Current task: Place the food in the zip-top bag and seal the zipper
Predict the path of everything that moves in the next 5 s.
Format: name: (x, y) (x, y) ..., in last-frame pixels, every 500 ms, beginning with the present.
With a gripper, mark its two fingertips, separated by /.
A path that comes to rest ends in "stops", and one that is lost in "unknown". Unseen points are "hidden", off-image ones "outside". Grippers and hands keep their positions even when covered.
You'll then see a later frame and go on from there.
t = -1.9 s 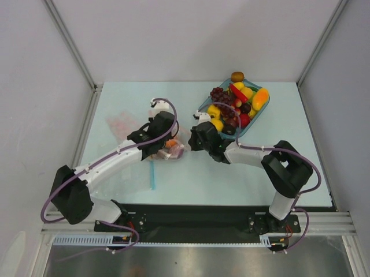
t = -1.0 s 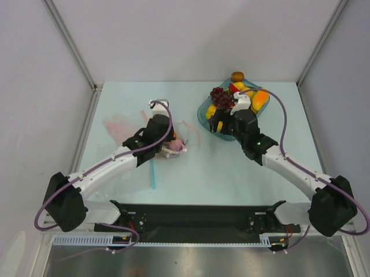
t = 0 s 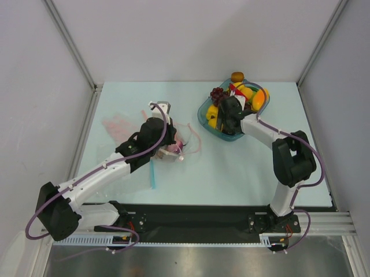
dark round avocado: hidden hidden (199, 135) (193, 143) (186, 153) (185, 155) (185, 155) (185, 155) (185, 155) (187, 157) (188, 159)
yellow lemon: (215, 123) (213, 125) (212, 126) (212, 126) (212, 126) (212, 127) (213, 128) (215, 132) (203, 136) (191, 143) (186, 146)
blue tray of fruit: (234, 109) (232, 110) (231, 111) (231, 111) (231, 111) (231, 112) (231, 113) (229, 115) stops
robot's left gripper: (176, 130)/(176, 130) (176, 130)/(176, 130) (176, 131)/(176, 131) (180, 132)/(180, 132) (179, 132)/(179, 132) (179, 131)/(179, 131) (179, 131)/(179, 131) (179, 131)/(179, 131) (179, 131)/(179, 131) (181, 134)/(181, 134) (188, 138)/(188, 138)
robot's right gripper: (222, 128)/(239, 130) (221, 130)/(232, 131) (202, 136)/(213, 131) (181, 143)/(195, 133) (191, 137)/(207, 127) (210, 122)/(226, 121) (208, 127)/(223, 127) (209, 128)/(220, 129) (201, 129)/(212, 126) (185, 147)/(193, 138) (178, 149)/(190, 139)

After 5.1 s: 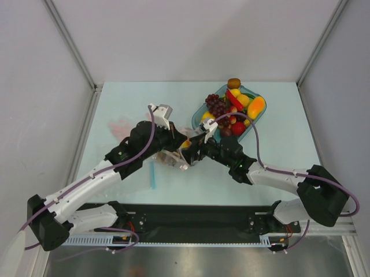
clear zip-top bag with pink zipper: (177, 149) (175, 148) (173, 148) (173, 148) (172, 148) (173, 148) (177, 149) (199, 148) (206, 147) (206, 147) (203, 145)
dark round avocado: (188, 159) (184, 159) (181, 159) (180, 159) (180, 159) (181, 160) (185, 160) (206, 156) (215, 155) (216, 156) hidden
robot's left gripper: (187, 137)/(187, 137) (175, 132)/(175, 132) (169, 132)/(169, 132) (166, 131)/(166, 131) (168, 131)/(168, 131) (170, 132)/(170, 132) (174, 133)/(174, 133) (187, 138)/(202, 147) (214, 149)/(224, 171) (221, 159)/(226, 179) (217, 154)/(217, 154)
robot's right gripper: (177, 150)/(189, 139) (182, 147)/(194, 135) (192, 139)/(206, 133) (192, 140)/(204, 134) (189, 143)/(198, 136) (186, 147)/(192, 141) (190, 143)/(190, 143) (229, 120)/(229, 120) (232, 124)/(232, 124) stops

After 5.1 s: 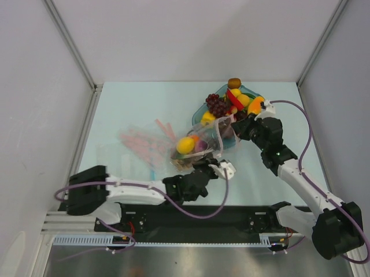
clear zip-top bag with pink zipper: (202, 144) (197, 157) (198, 172) (197, 172) (197, 173) (196, 174) (196, 175) (196, 174) (191, 177) (187, 178) (178, 171)
dark round avocado: hidden (212, 141) hidden (220, 167) (219, 169) (219, 170) (219, 171) (218, 170) (212, 172) (208, 171) (198, 167)
yellow lemon: (186, 145) (190, 156) (196, 169) (197, 168) (197, 168) (196, 169) (195, 171) (195, 171) (191, 173) (186, 174) (174, 167)
robot's left gripper: (212, 152)/(212, 152) (197, 145)/(197, 145) (207, 160)/(207, 160) (205, 158)/(205, 158) (204, 157)/(204, 157) (206, 157)/(208, 165) (208, 162)/(208, 162) (208, 160)/(208, 160) (200, 157)/(200, 157) (200, 154)/(200, 154) (172, 148)/(172, 148)
robot's right gripper: (233, 123)/(234, 124) (220, 135)/(232, 126) (205, 154)/(209, 142) (205, 162)/(208, 146) (203, 156)/(203, 156) (204, 156)/(204, 156) (204, 158)/(204, 156) (204, 158)/(204, 157) (203, 158)/(203, 157) (203, 157)/(203, 156) (199, 154)/(200, 153)

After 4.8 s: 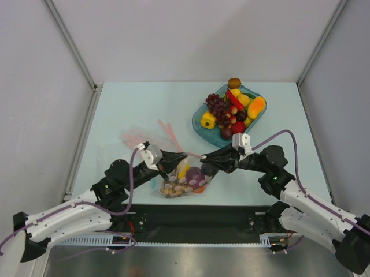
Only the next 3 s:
clear zip-top bag with pink zipper: (187, 176) (167, 166) (161, 160) (174, 155) (204, 151) (218, 160) (225, 184)
dark round avocado: (209, 168) (185, 165) (176, 162) (192, 156) (221, 150) (231, 160) (236, 184)
yellow lemon: (186, 172) (161, 162) (153, 157) (172, 153) (206, 148) (216, 154) (222, 172)
robot's left gripper: (187, 153)/(187, 153) (147, 141)/(147, 141) (127, 143)/(127, 143) (140, 136)/(140, 136) (178, 136)/(178, 136) (170, 132)/(187, 137) (143, 139)/(157, 130)
robot's right gripper: (201, 157)/(201, 156) (197, 152)/(197, 151) (197, 151)/(197, 150) (206, 144)/(207, 143) (237, 124)/(238, 123) (244, 119)/(262, 123) (270, 117)/(284, 133)

